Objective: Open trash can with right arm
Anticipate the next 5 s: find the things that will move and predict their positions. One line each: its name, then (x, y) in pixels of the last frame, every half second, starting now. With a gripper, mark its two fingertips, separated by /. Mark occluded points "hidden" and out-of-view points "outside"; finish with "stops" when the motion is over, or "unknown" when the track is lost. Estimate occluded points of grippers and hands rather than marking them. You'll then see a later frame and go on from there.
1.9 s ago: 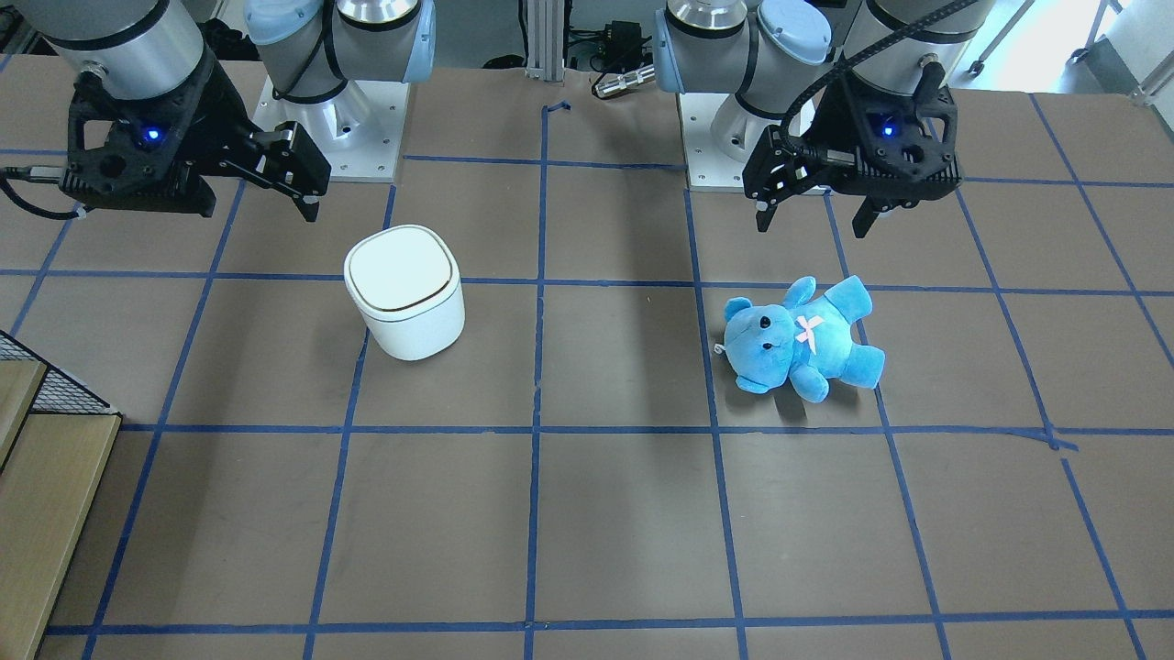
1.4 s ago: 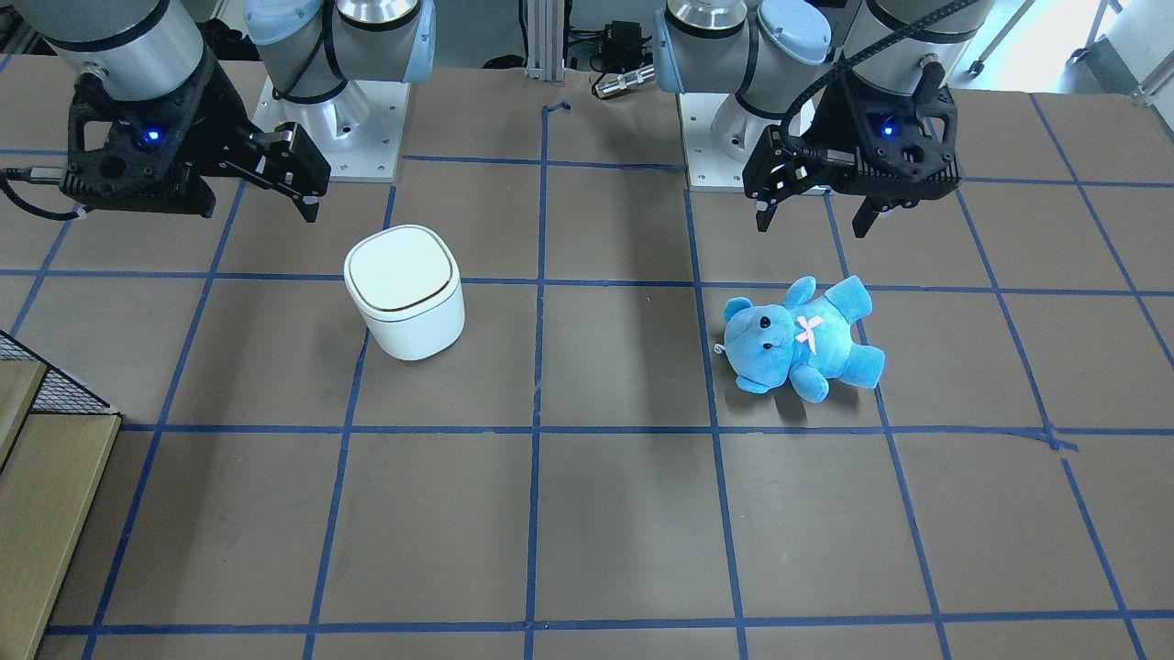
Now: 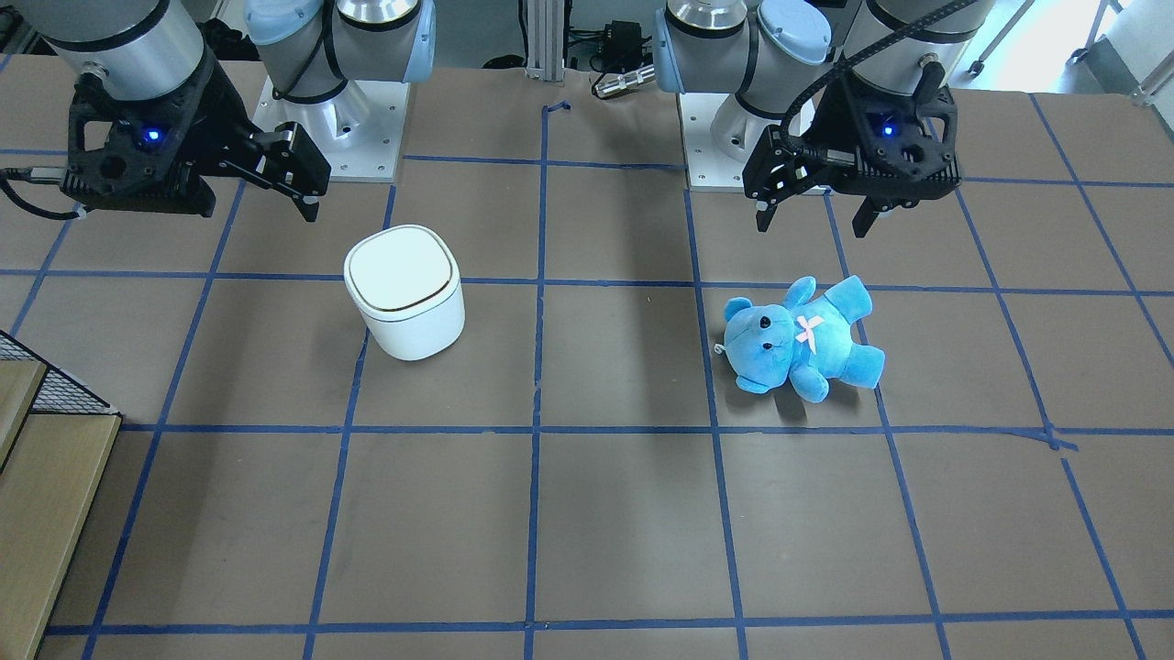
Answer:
robot's right gripper: (310, 213)/(215, 208) (311, 214)/(216, 209) (311, 214)/(216, 209) (309, 214)/(214, 209) (309, 214)/(214, 209) (355, 211)/(280, 208) (425, 207)/(411, 207) (409, 242)/(409, 242) (361, 258)/(360, 258) (370, 253)/(370, 253) (377, 255)/(376, 255)

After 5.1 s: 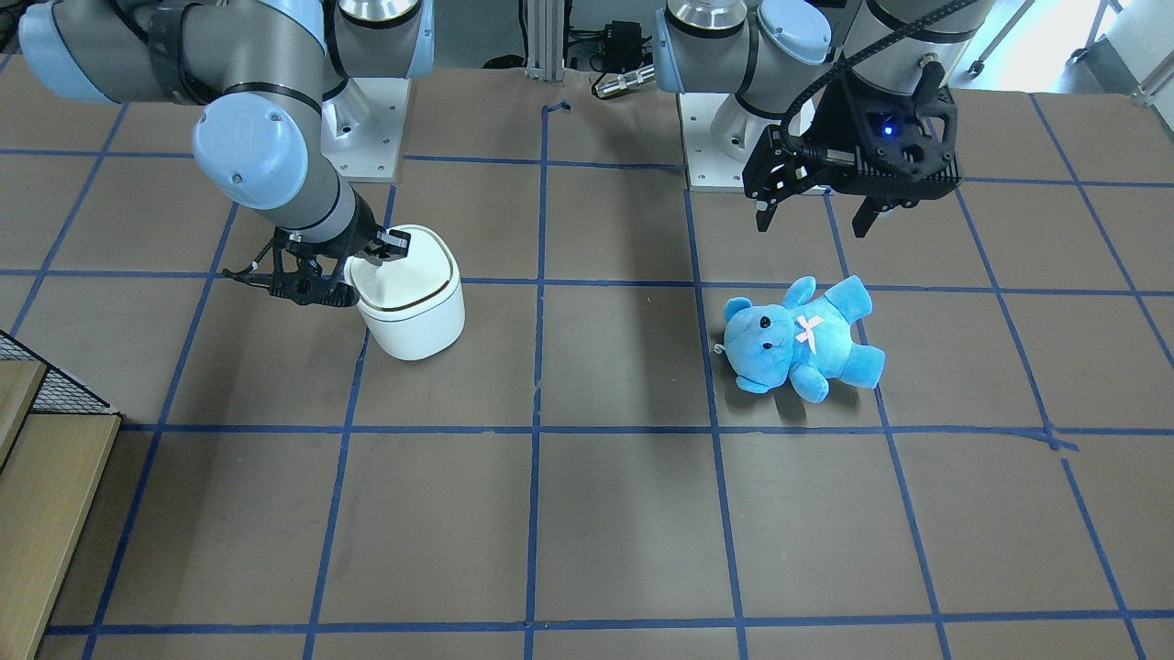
robot's right gripper: (377, 256)/(377, 256) (382, 256)/(382, 256) (394, 229)/(393, 229) (365, 207)/(365, 207) (321, 210)/(310, 209) (283, 230)/(239, 230) (266, 232)/(179, 236) (284, 238)/(181, 247) (301, 233)/(200, 245) (307, 218)/(207, 230) (319, 214)/(220, 227)

